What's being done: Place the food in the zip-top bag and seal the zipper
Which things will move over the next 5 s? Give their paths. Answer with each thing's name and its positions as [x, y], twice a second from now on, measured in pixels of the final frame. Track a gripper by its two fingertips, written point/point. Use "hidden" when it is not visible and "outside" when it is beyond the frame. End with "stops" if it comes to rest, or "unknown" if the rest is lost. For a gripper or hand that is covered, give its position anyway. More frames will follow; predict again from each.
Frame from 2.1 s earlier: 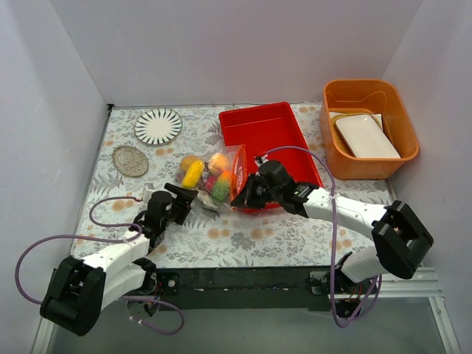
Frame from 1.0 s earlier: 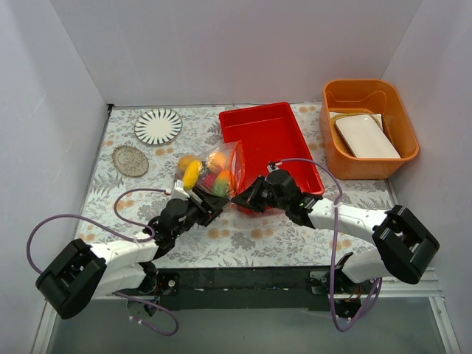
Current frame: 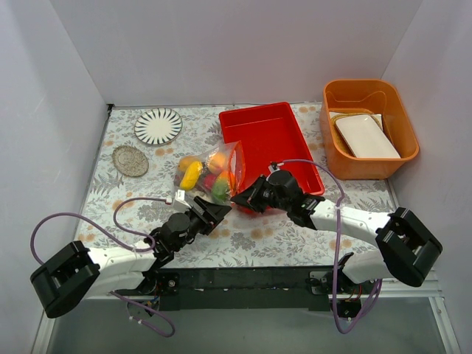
clear zip-top bag of toy food with orange zipper: [212, 174] [213, 174] [214, 173] [215, 174] [216, 175] [218, 177] [221, 179] [225, 185] [229, 192] [224, 190] [219, 187]
robot's left gripper: [223, 216]/[230, 206] [223, 209]/[229, 200] [228, 204]/[233, 198] [232, 200]/[232, 200] [232, 200]/[232, 200] [235, 207]/[235, 206] [241, 208]/[241, 207] [249, 208]/[250, 208] [253, 224]/[253, 223] [244, 214]/[244, 214] [238, 215]/[238, 215]
robot's right gripper: [232, 199]/[232, 199] [235, 198]/[235, 198] [235, 200]/[235, 200] [238, 205]/[238, 206] [234, 198]/[234, 198] [238, 203]/[238, 203] [245, 200]/[245, 200] [253, 198]/[253, 198] [260, 180]/[260, 180] [249, 198]/[263, 202] [245, 217]/[253, 219]

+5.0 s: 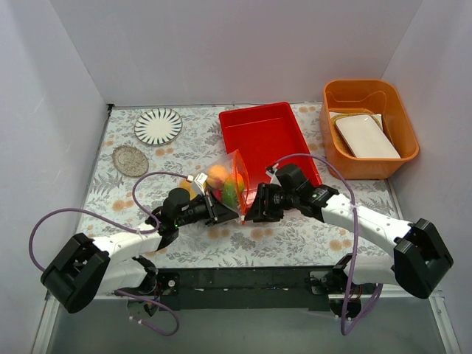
robot's left gripper: [238, 215]/[238, 215] [235, 218]/[236, 218] [234, 219]/[235, 219] [234, 220]/[234, 219] [233, 219]/[234, 218] [225, 226]/[228, 223] [229, 227]/[232, 223] [226, 218]/[228, 215] [227, 217]/[228, 215] [228, 218]/[229, 216] [230, 220]/[230, 219]
robot's right gripper: [245, 217]/[253, 219] [238, 214]/[245, 216] [239, 219]/[243, 220] [237, 222]/[242, 223] [238, 221]/[238, 221] [237, 224]/[238, 224] [232, 217]/[232, 217] stops

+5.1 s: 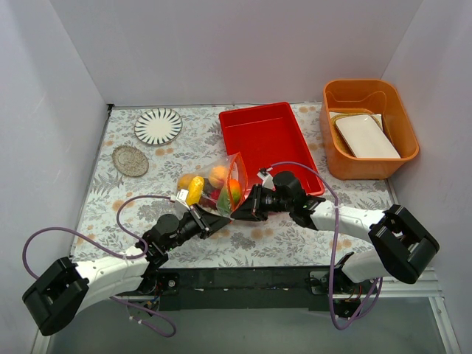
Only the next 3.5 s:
robot's left gripper: [230, 220]/[230, 219] [231, 222]/[232, 222] [236, 224]/[236, 224] [234, 226]/[234, 225] [232, 228]/[233, 227] [232, 228]/[232, 228] [226, 229]/[238, 222] [222, 178]/[245, 177]
robot's right gripper: [232, 215]/[232, 216] [234, 214]/[234, 215] [240, 204]/[240, 204] [245, 188]/[246, 189] [245, 170]/[246, 171] [246, 153]/[247, 153] [245, 136]/[259, 138] [294, 144]/[314, 144]

